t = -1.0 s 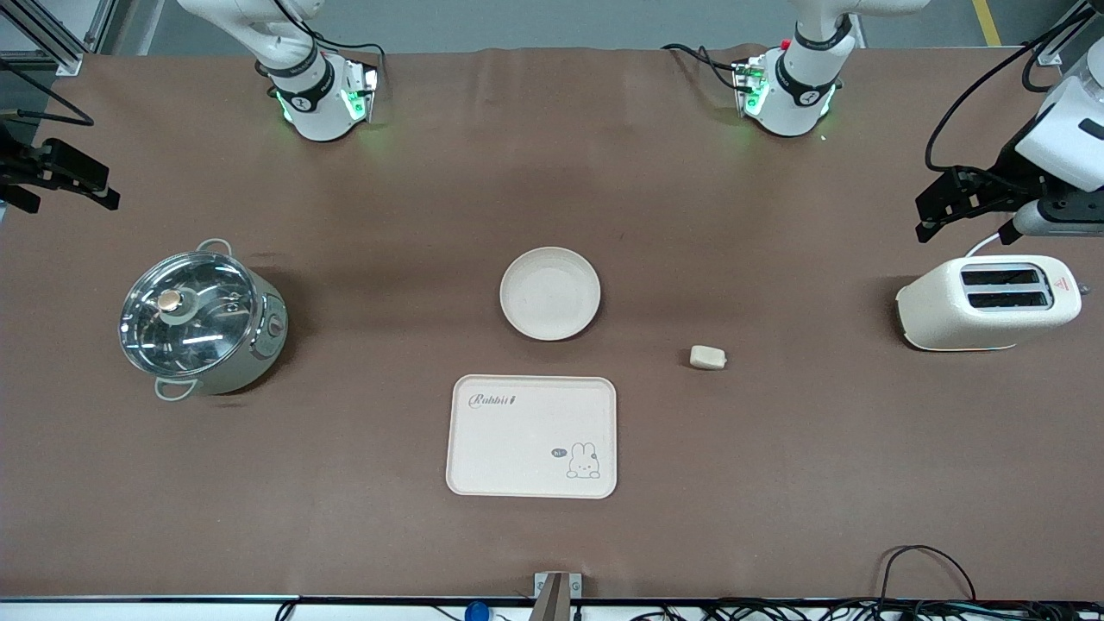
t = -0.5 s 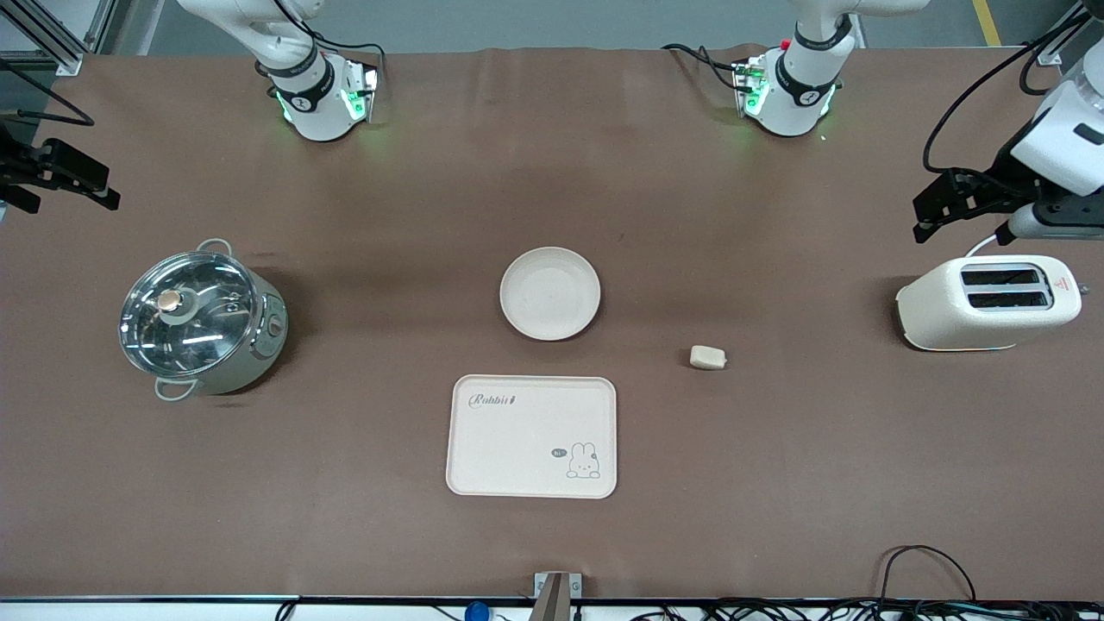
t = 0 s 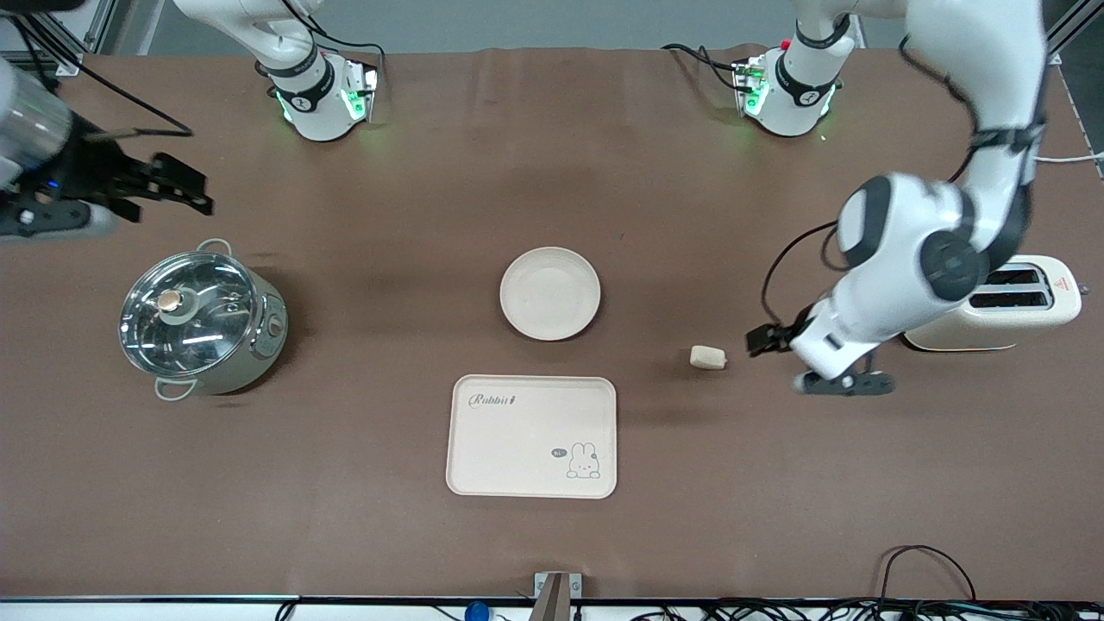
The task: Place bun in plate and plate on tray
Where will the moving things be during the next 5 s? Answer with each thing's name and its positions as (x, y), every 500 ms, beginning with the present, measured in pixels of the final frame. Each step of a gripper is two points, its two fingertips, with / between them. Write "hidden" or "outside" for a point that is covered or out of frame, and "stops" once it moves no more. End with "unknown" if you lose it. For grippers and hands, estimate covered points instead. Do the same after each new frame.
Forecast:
small white bun: (707, 357) (707, 357) (707, 357) (666, 338) (586, 307) (559, 304) (562, 313) (563, 318) (557, 325) (543, 383) (540, 429)
round cream plate: (550, 293) (550, 293) (550, 293) (550, 293) (550, 293) (550, 293) (551, 296) (552, 303) (552, 313) (541, 372) (537, 417)
robot's left gripper: (756, 350)/(808, 351) (687, 363)/(731, 362) (693, 362)/(720, 361) (666, 349)/(675, 348) (571, 300)/(581, 297) (545, 308)/(581, 295) (583, 329)/(629, 319) (716, 378)/(773, 379) (843, 321)/(911, 326) (909, 231)/(986, 234) (913, 243)/(989, 245)
robot's right gripper: (141, 215)/(208, 209) (270, 255)/(325, 256) (382, 270)/(428, 274) (443, 271)/(487, 274) (472, 275)/(513, 280) (485, 287)/(515, 292) (499, 292)/(507, 294) (506, 294)/(508, 294) (504, 302)/(506, 302) (493, 360)/(495, 361) (488, 404)/(490, 404)

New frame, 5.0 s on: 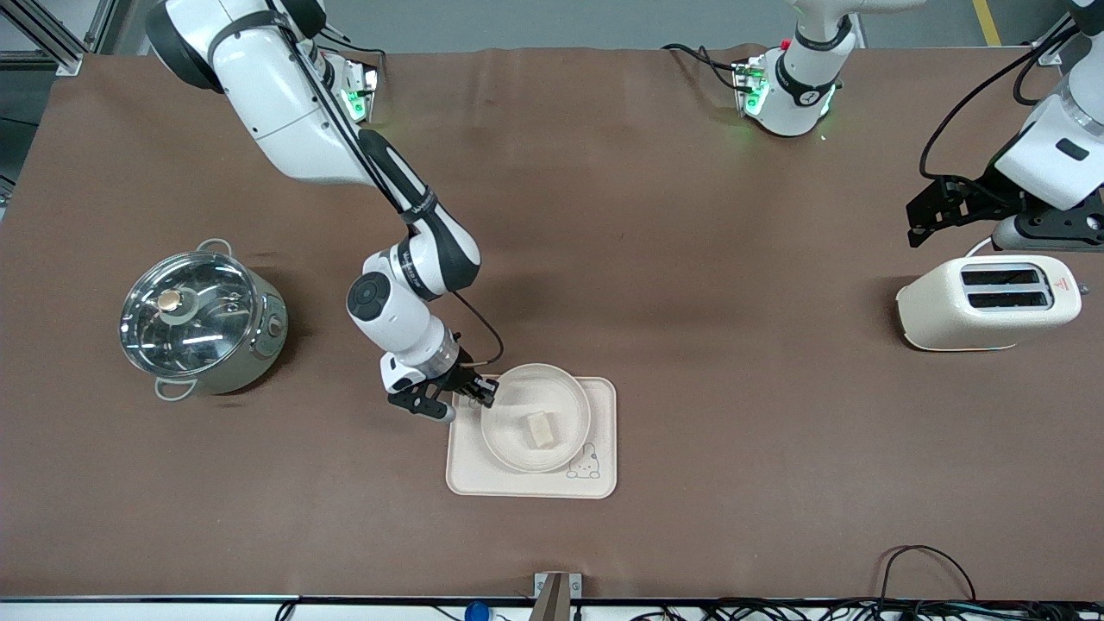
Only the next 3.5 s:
robot's right gripper: (488, 404)/(490, 404) (490, 411)/(492, 412) (491, 418)/(492, 419) (476, 418)/(490, 422) (466, 413)/(503, 425) (447, 385)/(489, 395) (303, 333)/(359, 337) (104, 230)/(171, 232)

